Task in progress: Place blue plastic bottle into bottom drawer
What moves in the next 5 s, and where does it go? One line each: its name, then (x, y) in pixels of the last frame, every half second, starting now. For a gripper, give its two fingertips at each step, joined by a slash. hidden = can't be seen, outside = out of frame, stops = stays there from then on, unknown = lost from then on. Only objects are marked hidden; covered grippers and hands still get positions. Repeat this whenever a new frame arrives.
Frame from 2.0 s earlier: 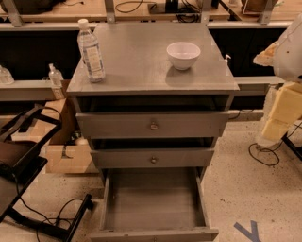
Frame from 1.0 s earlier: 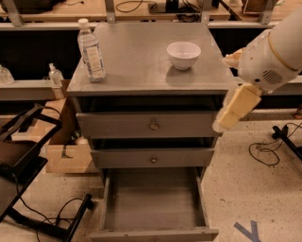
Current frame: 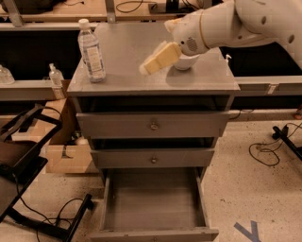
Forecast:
clear plastic water bottle with blue label: (91, 53) (91, 53) (91, 53) (91, 53) (91, 53) (91, 53) (83, 56) (81, 55) (79, 56) (75, 45) (72, 33)
robot gripper with yellow fingers: (143, 70)/(166, 25) (139, 70)/(162, 24) (122, 70)/(145, 28) (103, 69)/(126, 30) (88, 68)/(110, 31) (77, 67)/(97, 38) (68, 62)/(81, 46) (67, 59)/(78, 46) (67, 59)/(77, 46) (62, 50)/(72, 36) (58, 39)/(70, 22)

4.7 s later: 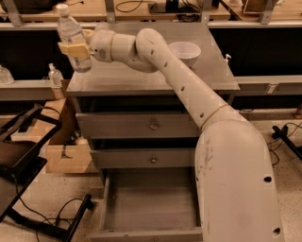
clear plastic water bottle with blue label: (74, 41) (72, 29) (85, 51) (106, 89) (127, 127) (129, 135) (130, 146) (130, 161) (133, 173) (134, 179) (134, 180)
robot gripper with yellow fingers: (60, 46)/(71, 31) (57, 35)/(69, 17) (70, 57)/(83, 38) (91, 94)/(104, 75) (112, 131)/(125, 112) (114, 139)/(127, 120) (115, 151)/(127, 132) (117, 165)/(128, 148) (122, 178)/(131, 161) (125, 185)/(132, 168) (125, 186)/(131, 169)

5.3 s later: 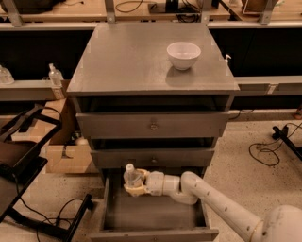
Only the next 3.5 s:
clear plastic water bottle with blue label: (134, 181) (132, 184) (131, 187) (131, 190) (132, 192) stops
robot gripper with yellow fingers: (125, 187)/(131, 171) (125, 190)/(130, 175) (124, 193)/(129, 178) (124, 196)/(129, 182) (125, 197)/(130, 184) (125, 198)/(130, 185) (125, 199)/(129, 185) (123, 200)/(128, 184)

